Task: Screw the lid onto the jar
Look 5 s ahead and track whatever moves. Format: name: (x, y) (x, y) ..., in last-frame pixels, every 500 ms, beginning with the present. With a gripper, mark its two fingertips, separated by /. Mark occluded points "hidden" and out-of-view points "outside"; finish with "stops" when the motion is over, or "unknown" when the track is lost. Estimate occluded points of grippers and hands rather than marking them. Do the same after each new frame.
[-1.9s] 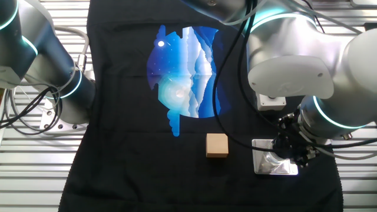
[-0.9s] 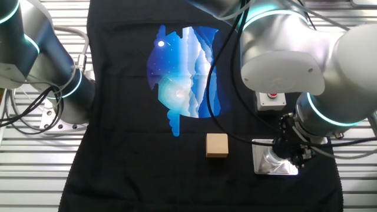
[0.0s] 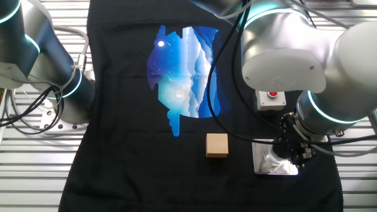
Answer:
gripper: (285, 134)/(291, 155) (285, 134)/(291, 155) (286, 133)/(291, 155) (285, 133)/(291, 155) (285, 133)/(291, 155) (284, 130)/(292, 158) (284, 130)/(293, 158) (284, 130)/(294, 157) (284, 130)/(294, 157) (282, 130)/(296, 157) (279, 131)/(300, 155)

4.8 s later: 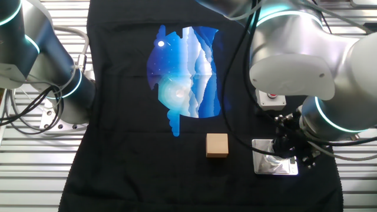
gripper: (281, 131)/(298, 156) (277, 133)/(302, 152) (275, 139)/(304, 147) (275, 144)/(304, 141) (275, 147)/(302, 138) (276, 147)/(302, 136) (275, 147)/(302, 138) stops

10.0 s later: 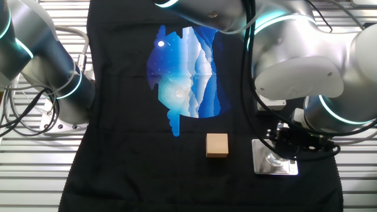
gripper: (277, 140)/(300, 146) (277, 141)/(300, 145) (277, 143)/(300, 143) (277, 143)/(300, 143) (277, 143)/(300, 143) (277, 143)/(300, 143) (277, 142)/(300, 143) (277, 142)/(300, 144) (276, 142)/(299, 148) (277, 139)/(298, 151) (279, 138)/(297, 154)

